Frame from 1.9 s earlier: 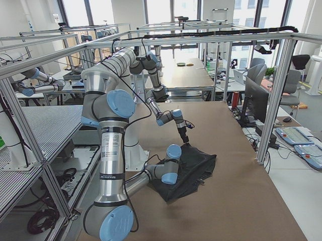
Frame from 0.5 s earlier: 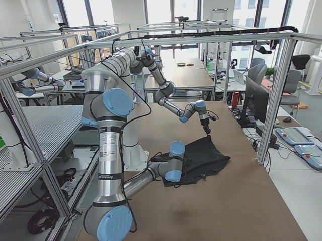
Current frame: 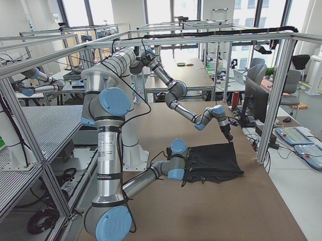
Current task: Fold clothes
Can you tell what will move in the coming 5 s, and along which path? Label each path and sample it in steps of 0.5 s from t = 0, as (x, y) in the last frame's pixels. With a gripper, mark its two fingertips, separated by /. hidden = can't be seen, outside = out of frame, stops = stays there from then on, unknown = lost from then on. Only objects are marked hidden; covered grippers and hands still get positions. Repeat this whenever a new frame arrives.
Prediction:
black T-shirt: (207, 164) (206, 164) (205, 164) (204, 165) (204, 165) (204, 165) (204, 165) (204, 165) (197, 168) stops
left gripper: (169, 155)/(170, 155) (171, 157)/(172, 156) (173, 160)/(174, 157) (173, 163)/(175, 159) (170, 165)/(172, 162) (169, 166)/(171, 164) (168, 168)/(170, 166) (168, 168)/(169, 167) (159, 173)/(161, 172) (164, 175)/(166, 173) (170, 176)/(172, 174)
right gripper: (230, 142)/(232, 142) (230, 141)/(232, 141) (230, 140)/(232, 140) (229, 139)/(232, 139) (226, 138)/(229, 137) (225, 137)/(227, 136) stops

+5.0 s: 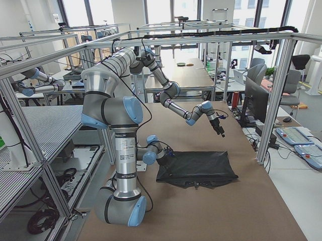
left gripper: (170, 176)/(172, 174) (172, 179)/(174, 176) (175, 180)/(177, 178) (179, 178)/(181, 176) (182, 177)/(184, 175) (184, 181)/(186, 179) (187, 184)/(189, 182) (192, 186)/(193, 184) (198, 186)/(200, 185) (206, 186)/(208, 184) (213, 186)/(215, 184)

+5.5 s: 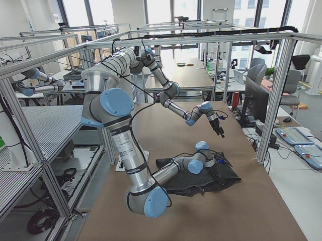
left gripper: (221, 185)/(222, 184) (219, 184)/(221, 183) (217, 183)/(219, 181) (213, 182)/(216, 179) (199, 178)/(204, 177) (185, 183)/(190, 182) (171, 188)/(175, 187) (159, 193)/(162, 191) (160, 191)/(162, 190) (161, 190)/(162, 190) (160, 186)/(162, 186)
right gripper: (222, 138)/(224, 137) (221, 138)/(224, 137) (220, 138)/(223, 137) (220, 139)/(223, 138) (218, 140)/(221, 139) (216, 140)/(219, 139) (214, 141)/(218, 140) (213, 141)/(216, 141) (213, 141)/(216, 141) (213, 141)/(216, 141) (205, 143)/(209, 142)

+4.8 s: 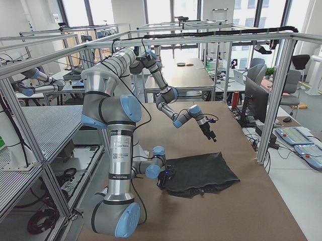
black T-shirt: (196, 174) (195, 173) (194, 172) (193, 171) (193, 171) (193, 171) (193, 171) (194, 170) (195, 169) (202, 170) (206, 170)
left gripper: (161, 189)/(163, 189) (160, 183)/(161, 183) (159, 177)/(160, 176) (158, 170)/(159, 170) (157, 170)/(159, 169) (157, 170)/(159, 169) (162, 167)/(163, 166) (170, 162)/(172, 161) (178, 156)/(180, 155) (203, 165)/(205, 164) (220, 173)/(222, 172)
right gripper: (213, 142)/(216, 141) (197, 144)/(200, 144) (181, 147)/(184, 147) (165, 150)/(168, 149) (160, 151)/(163, 151) (157, 153)/(159, 152) (161, 148)/(163, 148) (171, 139)/(173, 139) (182, 130)/(184, 130) (205, 138)/(207, 137) (220, 142)/(223, 141)

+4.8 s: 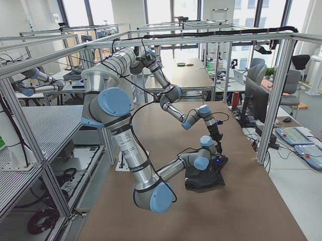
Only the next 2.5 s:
left gripper: (218, 171)/(219, 170) (222, 176)/(224, 174) (226, 180)/(229, 178) outside outside outside
right gripper: (218, 143)/(220, 142) (222, 140)/(226, 140) (226, 138)/(231, 137) (220, 124)/(225, 124) (209, 104)/(213, 104) (203, 94)/(206, 93)

